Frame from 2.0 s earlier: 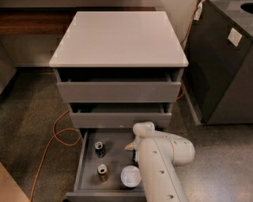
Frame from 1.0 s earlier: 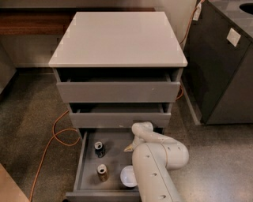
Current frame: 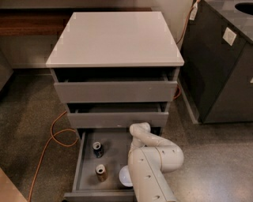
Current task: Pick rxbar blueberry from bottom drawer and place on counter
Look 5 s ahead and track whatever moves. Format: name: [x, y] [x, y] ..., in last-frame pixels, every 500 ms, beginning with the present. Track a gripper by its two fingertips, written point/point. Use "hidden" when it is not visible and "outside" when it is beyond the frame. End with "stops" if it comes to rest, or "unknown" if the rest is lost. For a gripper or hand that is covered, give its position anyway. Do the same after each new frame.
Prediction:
dark blue snack bar: hidden hidden hidden hidden [134, 160] [133, 158] [133, 156] [133, 154] [133, 153] [132, 151] [131, 148]
robot gripper: [130, 158]/[136, 160] [130, 158]/[137, 159] [130, 159]/[137, 161] [129, 161]/[137, 163] [129, 162]/[138, 166] [129, 161]/[138, 165] [129, 159]/[138, 164] [128, 157]/[138, 162] [128, 154]/[138, 160] [126, 151]/[137, 158] [124, 149]/[135, 156]

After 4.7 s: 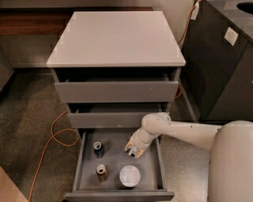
dark blue snack bar: [132, 150] [130, 147] [128, 140] [125, 131] [122, 122] [120, 114] [118, 106] [116, 101] [115, 93] [114, 82] [118, 71]
robot gripper: [125, 151]/[136, 157] [124, 148]/[134, 155] [121, 143]/[132, 149] [117, 136]/[129, 142] [113, 129]/[126, 135] [112, 122]/[125, 128] [110, 115]/[124, 121] [108, 111]/[123, 116] [106, 104]/[121, 109] [105, 93]/[122, 99] [109, 82]/[126, 88]

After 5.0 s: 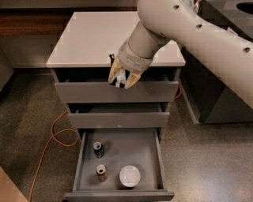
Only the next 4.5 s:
dark blue snack bar: [118, 71] [121, 64] [122, 59] [121, 55] [121, 54] [121, 53] [119, 51] [118, 51] [117, 53] [112, 61]
robot gripper: [109, 82]/[126, 88] [113, 75]/[129, 81] [113, 70]/[130, 77] [113, 67]/[130, 74] [113, 66]/[130, 72] [114, 64]/[130, 70] [114, 61]/[129, 65] [114, 60]/[128, 64] [112, 62]/[126, 66] [106, 61]/[126, 69]

